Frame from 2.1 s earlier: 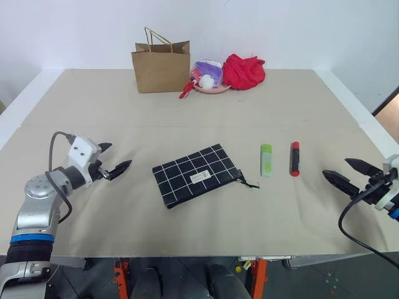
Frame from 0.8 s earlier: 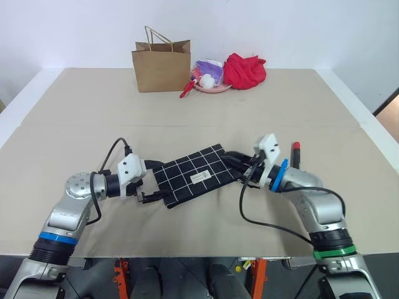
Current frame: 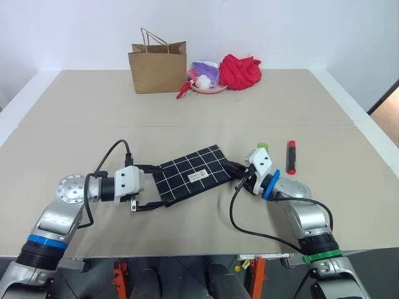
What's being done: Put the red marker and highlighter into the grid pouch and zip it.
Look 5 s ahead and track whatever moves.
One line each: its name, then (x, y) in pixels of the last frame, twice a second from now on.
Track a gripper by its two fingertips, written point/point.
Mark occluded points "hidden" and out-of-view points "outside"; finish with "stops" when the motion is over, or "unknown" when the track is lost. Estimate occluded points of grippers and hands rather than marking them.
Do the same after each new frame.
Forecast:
black grid pouch: (194, 176) (193, 176) (194, 173) (195, 169) (196, 165) (197, 164) (198, 163) (199, 164) (202, 165) (204, 163) (207, 164)
left gripper: (165, 170)/(170, 202) (166, 178)/(168, 211) (171, 178)/(173, 201) (177, 178)/(179, 190) (181, 177)/(184, 180) (182, 170)/(182, 175) (183, 169)/(183, 173) (185, 168)/(184, 173) (188, 169)/(187, 173) (191, 171)/(190, 175) (192, 172)/(191, 177)
right gripper: (223, 163)/(221, 165) (223, 162)/(221, 164) (228, 156)/(223, 160) (234, 148)/(225, 155) (241, 145)/(229, 155) (255, 162)/(238, 179) (250, 170)/(239, 181) (240, 174)/(238, 176) (223, 173)/(222, 175) (200, 170)/(198, 173) (199, 176)/(196, 179)

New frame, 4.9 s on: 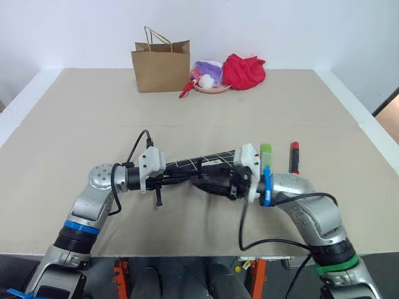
black grid pouch: (208, 164) (203, 164) (198, 164) (197, 164) (199, 164) (202, 165) (205, 165) (208, 166) (211, 166) stops
green highlighter: (266, 160) (266, 160) (266, 160) (267, 155) (275, 129) (267, 139) (251, 169) (246, 176) (240, 172) (230, 170) (232, 172)
left gripper: (193, 173)/(192, 177) (188, 171)/(187, 175) (184, 169)/(183, 174) (184, 169)/(183, 172) (185, 168)/(184, 172) (187, 168)/(186, 172) (189, 167)/(188, 172) (192, 168)/(191, 174) (196, 171)/(195, 177) stops
right gripper: (192, 177)/(190, 181) (228, 172)/(219, 174) (265, 167)/(249, 167) (272, 165)/(260, 167) (286, 138)/(275, 143) (282, 144)/(274, 154) (269, 169)/(264, 181) (263, 176)/(260, 188) (256, 169)/(250, 183) (255, 164)/(247, 177) (282, 165)/(269, 171)

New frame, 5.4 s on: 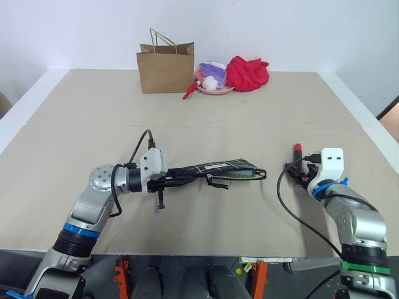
red and black marker: (298, 161) (282, 169) (261, 179) (257, 181) (256, 180) (248, 176) (232, 173) (231, 169) hidden hidden hidden
left gripper: (196, 174)/(195, 179) (196, 173)/(196, 178) (197, 172)/(197, 177) (198, 171)/(197, 177) (199, 171)/(198, 177) (201, 173)/(201, 178) (201, 173)/(201, 178) (200, 168)/(199, 174) (200, 167)/(199, 173) (200, 167)/(199, 173) (197, 167)/(196, 173)
right gripper: (303, 166)/(287, 166) (290, 172)/(282, 177) (274, 180)/(271, 190) (271, 181)/(268, 192) (269, 179)/(266, 190) (259, 174)/(256, 185) (260, 181)/(266, 209) (227, 163)/(228, 197) (214, 173)/(216, 187) (215, 175)/(216, 181) (259, 170)/(259, 174)

